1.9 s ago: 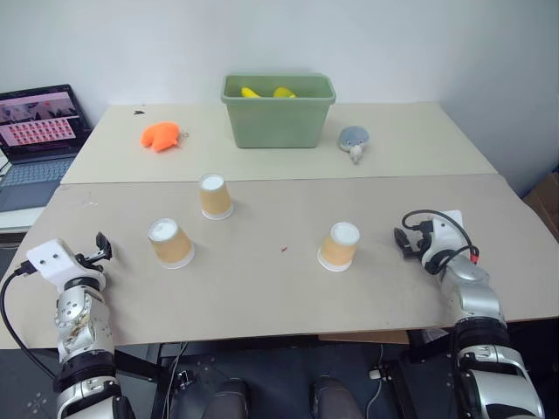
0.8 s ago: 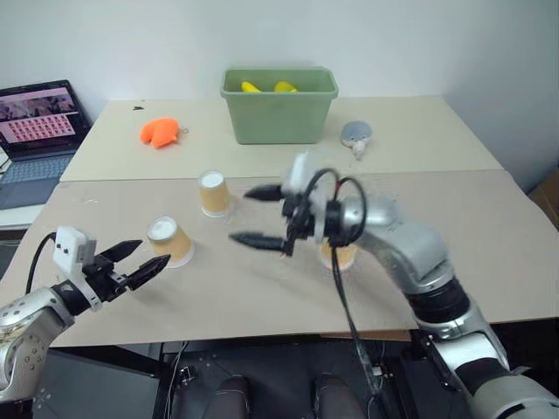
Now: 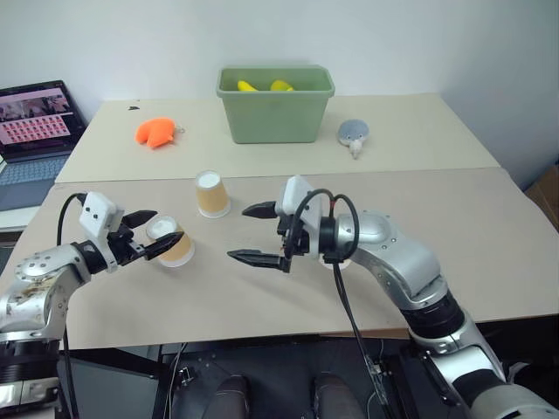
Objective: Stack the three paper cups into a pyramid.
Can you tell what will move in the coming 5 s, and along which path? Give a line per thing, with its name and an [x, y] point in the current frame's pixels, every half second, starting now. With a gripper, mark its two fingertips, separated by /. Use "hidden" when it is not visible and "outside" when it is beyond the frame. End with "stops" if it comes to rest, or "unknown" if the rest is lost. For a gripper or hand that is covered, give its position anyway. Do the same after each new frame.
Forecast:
tan paper cup: [170, 242] [170, 240] [208, 214] [243, 232] [249, 238] [249, 240] [249, 240] [255, 239] [254, 239] [251, 239] [249, 240]
left gripper: [184, 232]/[158, 212] [184, 228]/[165, 213] [223, 205]/[209, 185] [259, 227]/[252, 205] [265, 235]/[261, 213] [256, 225]/[247, 203] [213, 163]/[182, 143] [199, 194]/[167, 179] [213, 193]/[187, 178] [231, 182]/[207, 166] [229, 178]/[211, 167]
right gripper: [227, 253]/[241, 213] [230, 250]/[246, 211] [264, 215]/[286, 185] [303, 182]/[332, 159] [289, 204]/[308, 171] [295, 221]/[305, 188] [294, 223]/[303, 189] [291, 228]/[299, 193] [289, 228]/[298, 190] stops

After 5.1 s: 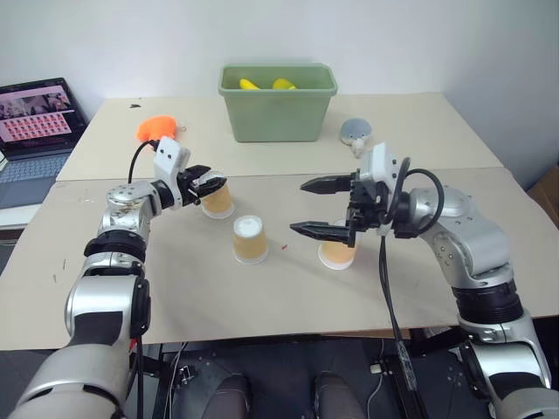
tan paper cup: [249, 240] [249, 240] [249, 240] [249, 240] [249, 240] [249, 240] [249, 240] [249, 240] [258, 240] [279, 246] [283, 247]
tan paper cup: [217, 195] [218, 195] [218, 195] [218, 195] [219, 195] [220, 195] [215, 200] [187, 224] [211, 234] [243, 237] [247, 239]
left gripper: [227, 178]/[211, 168] [223, 176]/[208, 166] [222, 179]/[201, 164] [220, 183]/[195, 164] [227, 188]/[203, 170] [234, 194]/[211, 175] [225, 194]/[207, 180] [195, 218]/[174, 203] [219, 231]/[200, 213] [252, 235]/[235, 213] [252, 239]/[237, 214]

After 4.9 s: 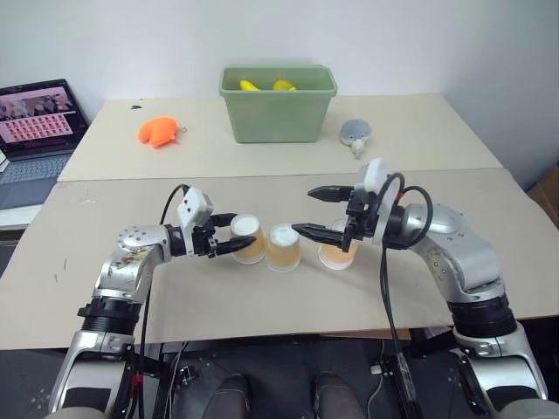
tan paper cup: [339, 244] [340, 244] [340, 244] [337, 244] [337, 244] [338, 241] [320, 201] [274, 184] [270, 204] [264, 202] [258, 197]
left gripper: [257, 238]/[241, 215] [234, 243]/[222, 212] [226, 233]/[217, 197] [231, 235]/[222, 197] [232, 235]/[222, 199] [232, 235]/[222, 200] [236, 237]/[226, 201] [239, 238]/[228, 203] [238, 238]/[227, 203] stops
right gripper: [292, 226]/[307, 194] [298, 228]/[312, 196] [336, 241]/[348, 211] [334, 252]/[348, 223] [328, 242]/[340, 215] [329, 236]/[339, 213] [313, 192]/[318, 166] [266, 172]/[265, 144] [257, 197]/[257, 173] [251, 194]/[252, 170] [244, 191]/[243, 164]

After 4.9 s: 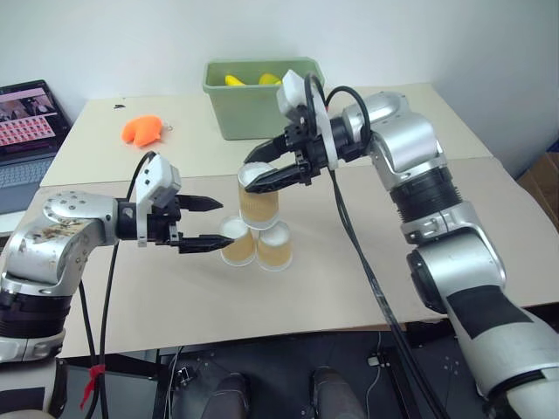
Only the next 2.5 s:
tan paper cup: [259, 196] [255, 203] [251, 211] [253, 210] [253, 210] [259, 209]
left gripper: [235, 240]/[224, 205] [234, 241]/[223, 206] [233, 242]/[222, 208] [233, 243]/[222, 208] [234, 237]/[222, 203] [162, 198]/[126, 197]
right gripper: [245, 189]/[244, 162] [240, 197]/[239, 171] [236, 205]/[235, 180] [236, 210]/[238, 176] [231, 157]/[237, 117] [383, 165]/[407, 146]

